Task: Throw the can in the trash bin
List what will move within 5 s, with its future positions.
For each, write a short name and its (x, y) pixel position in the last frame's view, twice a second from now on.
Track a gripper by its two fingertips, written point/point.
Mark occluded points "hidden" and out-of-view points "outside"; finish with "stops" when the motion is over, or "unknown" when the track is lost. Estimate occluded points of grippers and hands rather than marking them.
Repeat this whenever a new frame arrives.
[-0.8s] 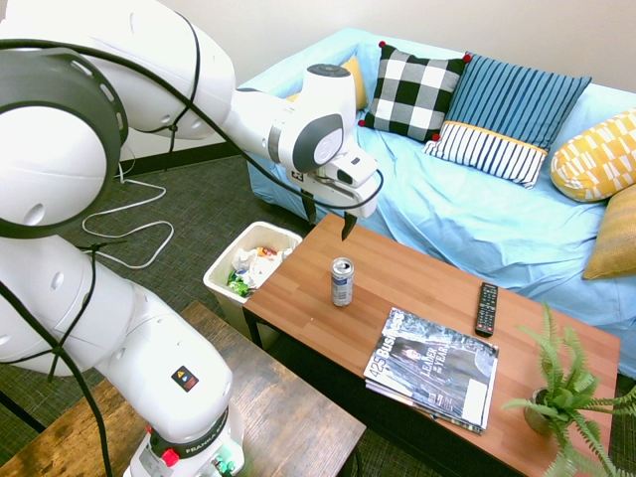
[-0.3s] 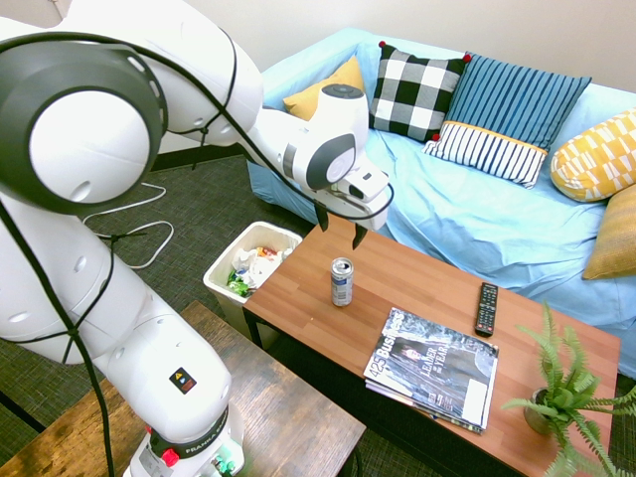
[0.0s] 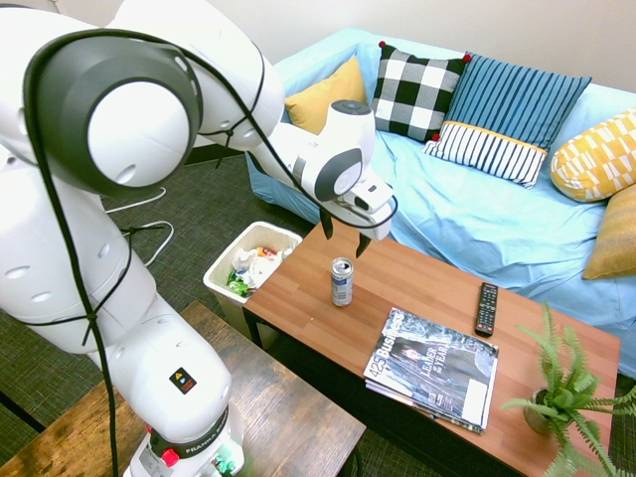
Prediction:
silver drink can: (342, 282) (342, 282) (342, 282) (342, 282) (341, 282) (341, 275) (336, 255) (299, 227) (262, 199) (254, 213) (255, 215)
gripper: (359, 254)/(333, 237) (366, 261)/(342, 245) (361, 270)/(338, 254) (354, 278)/(331, 262) (352, 282)/(330, 265) (346, 283)/(331, 272) (340, 254)/(328, 247) (302, 209)/(290, 204) (267, 199)/(256, 197) (256, 215)/(245, 214) (257, 216)/(247, 215)

